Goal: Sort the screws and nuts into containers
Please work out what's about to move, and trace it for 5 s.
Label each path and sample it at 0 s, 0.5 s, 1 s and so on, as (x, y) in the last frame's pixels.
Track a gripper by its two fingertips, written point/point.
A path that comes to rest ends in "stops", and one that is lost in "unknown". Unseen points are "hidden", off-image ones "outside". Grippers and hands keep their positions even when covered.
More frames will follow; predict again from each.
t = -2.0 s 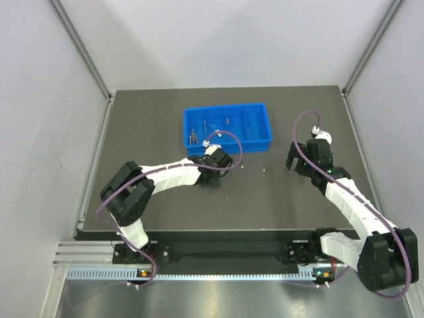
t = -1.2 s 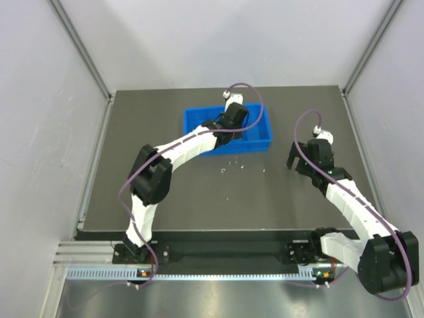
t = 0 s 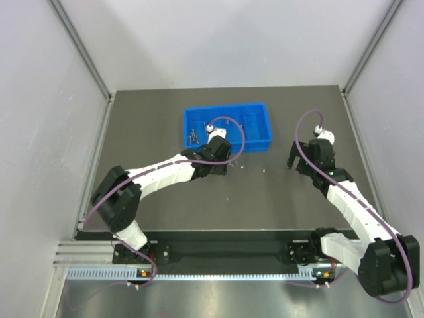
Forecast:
robot's left gripper: (214, 167)/(224, 169) (214, 174)/(224, 175) (218, 172)/(225, 172) (220, 172)/(223, 173) (227, 151)/(229, 152) (231, 127)/(233, 127) (226, 126)/(236, 128) (218, 156)/(226, 157) (223, 161)/(231, 162) stops

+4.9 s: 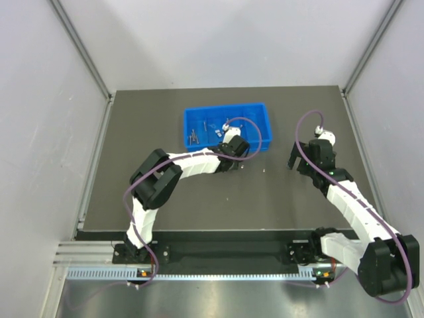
robot's left gripper: (225, 162)/(232, 163) (228, 162)/(230, 162) (229, 159)/(231, 159) (238, 132)/(238, 132) (235, 136)/(241, 137) (232, 138)/(245, 140) (231, 145)/(246, 148) (234, 149)/(248, 154) (235, 152)/(249, 156) stops
robot's right gripper: (291, 161)/(314, 167) (291, 161)/(314, 167) (291, 161)/(314, 167) (291, 161)/(314, 167) (296, 160)/(319, 168) (302, 153)/(324, 163) (325, 153)/(344, 170) (353, 153)/(368, 173) (368, 168)/(380, 189) (367, 177)/(378, 196) (369, 176)/(382, 195)

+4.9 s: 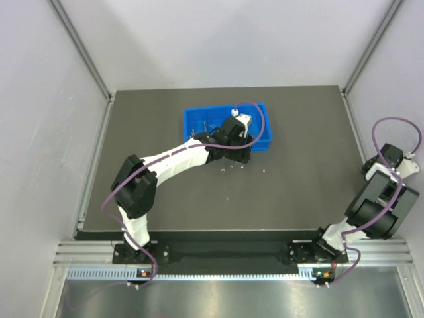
robot's left gripper: (237, 155)/(250, 159) (237, 160)/(248, 163) (227, 164)/(237, 164) (216, 170)/(226, 170) (219, 170)/(224, 170) (222, 169)/(224, 169) (221, 170)/(223, 170) (219, 165)/(225, 166) (223, 165)/(223, 165) (228, 159)/(228, 159) (260, 119)/(261, 119)
robot's right gripper: (369, 177)/(382, 196) (325, 141)/(346, 155) (297, 146)/(319, 154) (295, 148)/(317, 156) (297, 148)/(319, 156) (297, 149)/(319, 156) (297, 150)/(320, 158) (298, 150)/(320, 158) (298, 149)/(320, 157) (299, 151)/(321, 159) (304, 149)/(326, 159)

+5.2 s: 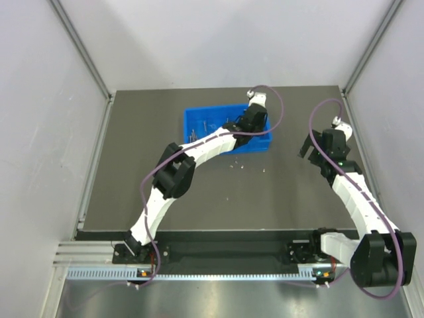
small silver nut: (264, 170) (264, 170) (264, 170) hidden hidden hidden hidden hidden (260, 124) stops
robot's left gripper: (258, 126)/(259, 126) (250, 126)/(260, 128) (261, 158)/(271, 161) (254, 169)/(262, 171) (256, 168)/(265, 171) (262, 168)/(263, 168) (264, 165)/(264, 165) (255, 126)/(255, 126) (250, 125)/(260, 126) (245, 152)/(253, 154) (240, 164)/(248, 166)
robot's right gripper: (303, 150)/(326, 160) (304, 149)/(326, 158) (306, 153)/(328, 164) (310, 153)/(333, 164) (310, 153)/(333, 165) (311, 153)/(333, 165) (310, 153)/(333, 165) (309, 154)/(332, 166) (308, 154)/(330, 165) stops

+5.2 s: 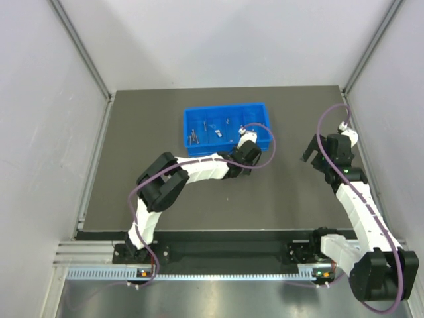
robot's left gripper: (239, 165)/(247, 167) (243, 166)/(244, 166) (249, 154)/(249, 154) (259, 123)/(259, 123) (249, 128)/(257, 130) (231, 146)/(240, 147) (228, 164)/(237, 166) (226, 167)/(234, 169) stops

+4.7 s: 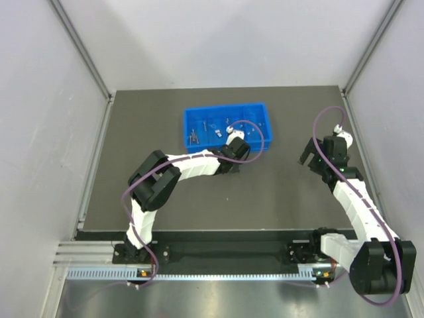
robot's left gripper: (230, 167)/(232, 167) (229, 168)/(233, 169) (230, 170)/(230, 170) (239, 157)/(239, 157) (259, 126)/(259, 126) (247, 130)/(257, 133) (234, 147)/(242, 148) (230, 159)/(238, 159) (232, 159)/(239, 158) (232, 161)/(237, 161) (234, 161)/(235, 161)

